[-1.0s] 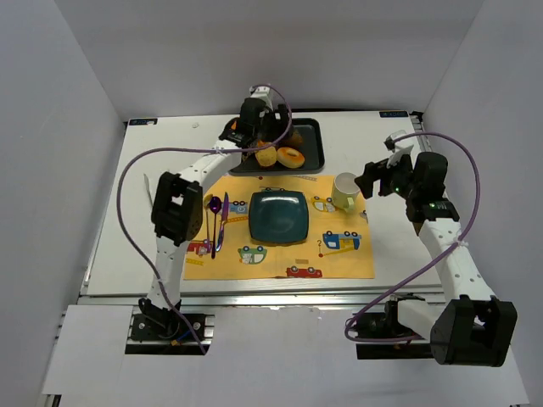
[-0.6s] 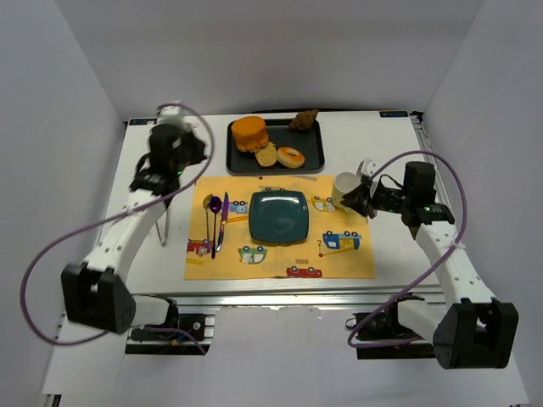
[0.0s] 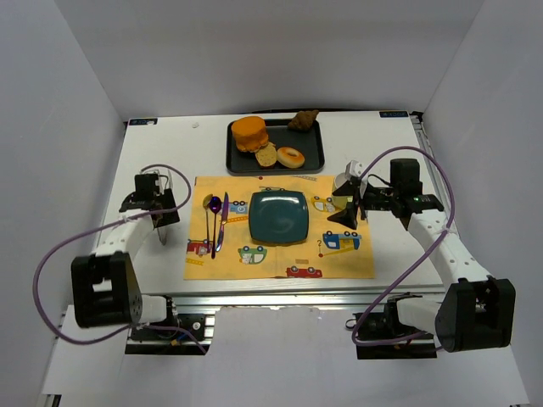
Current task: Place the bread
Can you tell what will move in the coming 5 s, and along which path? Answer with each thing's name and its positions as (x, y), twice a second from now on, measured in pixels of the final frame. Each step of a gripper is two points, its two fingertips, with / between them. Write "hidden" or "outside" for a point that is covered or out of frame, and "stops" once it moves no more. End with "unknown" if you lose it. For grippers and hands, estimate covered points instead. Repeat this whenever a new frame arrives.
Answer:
bagel: (290, 157) (290, 157) (290, 157) (290, 157) (290, 157) (290, 157) (291, 157) (293, 157) (293, 157) (286, 194) (282, 208)
metal tongs: (160, 208) (160, 207) (162, 203) (249, 171) (266, 166) (261, 170) (262, 171) (263, 169) (261, 172) (251, 211) (243, 220)
robot's left gripper: (151, 224)/(171, 219) (154, 218)/(170, 214) (168, 209)/(170, 208) (251, 177)/(257, 174) (265, 175)/(273, 170) (260, 181)/(267, 175) (262, 181)/(270, 174) (267, 176)/(271, 172) (266, 177)/(269, 174) (248, 226)/(251, 224) (238, 231)/(249, 225)
robot's right gripper: (327, 217)/(332, 194) (327, 217)/(333, 193) (328, 215)/(334, 191) (328, 212)/(336, 188) (331, 211)/(339, 185) (332, 211)/(341, 186) (332, 212)/(341, 187) stops

